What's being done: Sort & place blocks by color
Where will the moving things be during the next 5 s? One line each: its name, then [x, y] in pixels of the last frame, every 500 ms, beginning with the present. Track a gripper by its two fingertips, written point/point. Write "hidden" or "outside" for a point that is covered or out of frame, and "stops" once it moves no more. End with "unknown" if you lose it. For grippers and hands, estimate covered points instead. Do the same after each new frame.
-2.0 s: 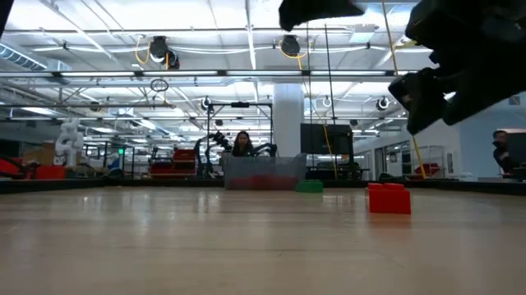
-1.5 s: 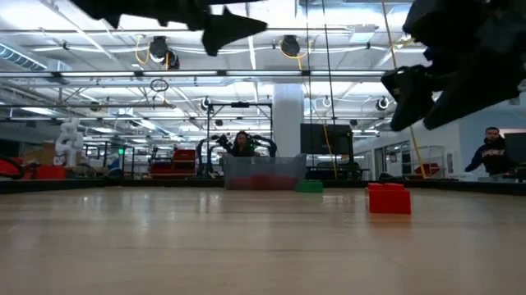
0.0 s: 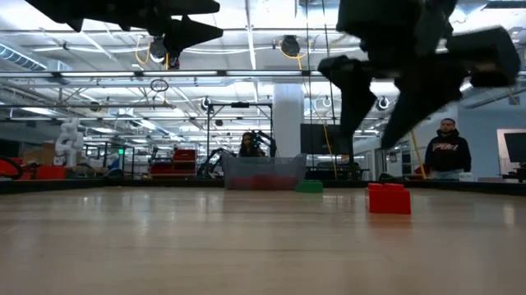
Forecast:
red block: [390, 199] [390, 199] [389, 199] [389, 199] [395, 200] [389, 200] [379, 198] [369, 197] [339, 177] [281, 130] [271, 120]
robot's left gripper: [223, 29]/[219, 7] [223, 31]/[218, 9] [221, 34]/[216, 12] stops
robot's right gripper: [384, 142]/[349, 137] [397, 167]/[358, 159] [402, 172]/[363, 163] [420, 187]/[375, 179] [433, 187]/[383, 181] [429, 187]/[386, 183] [419, 189]/[376, 181] [415, 211]/[376, 202] [356, 184]/[345, 178] [280, 139]/[279, 136] [278, 120]/[279, 118]

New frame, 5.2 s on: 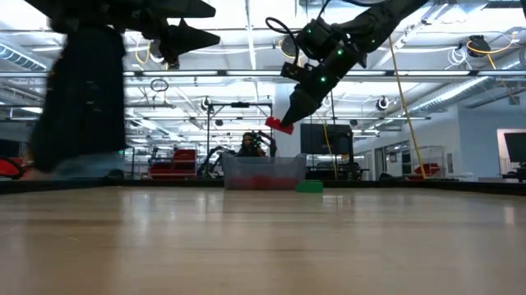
red block: [279, 125] [278, 148] [276, 170] [266, 179] stops
robot's left gripper: [220, 37]/[215, 13] [220, 37]/[215, 12] [221, 32]/[216, 8] [222, 30]/[217, 5] [221, 35]/[222, 13] [217, 51]/[218, 30] [213, 64]/[215, 46] [212, 73]/[215, 55] stops
robot's right gripper: [285, 125]/[286, 123] [279, 132]/[282, 130] [275, 134]/[280, 131] [274, 135]/[283, 134] [271, 134]/[279, 132] [262, 121]/[270, 119] [292, 129]/[297, 128] [312, 159]/[321, 160] [305, 169]/[316, 168] [311, 188]/[322, 185] [314, 189]/[317, 186]

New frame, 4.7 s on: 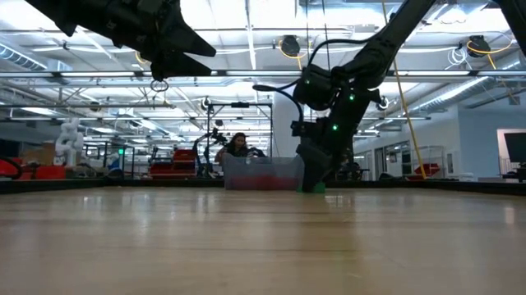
green block: [311, 187] [314, 183] [358, 147] [440, 72] hidden hidden hidden hidden hidden hidden hidden
robot's right gripper: [311, 190]/[320, 185] [315, 191]/[318, 188] [351, 149]/[350, 149] [466, 65]/[450, 77] outside outside outside outside outside outside outside

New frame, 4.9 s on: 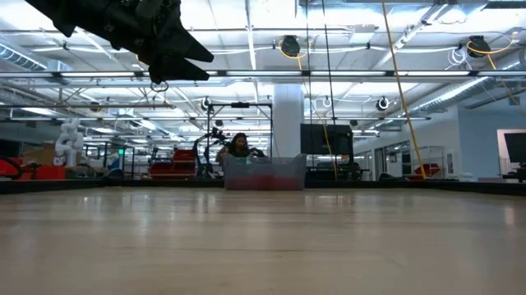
robot's left gripper: [211, 75]/[214, 59] [211, 75]/[214, 59] [211, 75]/[214, 59] [212, 72]/[215, 58] [206, 6]/outside [145, 38]/[134, 13] [137, 82]/[125, 65] [138, 94]/[129, 81] stops
robot's right gripper: outside outside [362, 16]/[352, 39] [357, 1]/[346, 23] outside/[377, 6] [409, 35]/[395, 55] [415, 72]/[401, 86] [414, 76]/[400, 86] stops

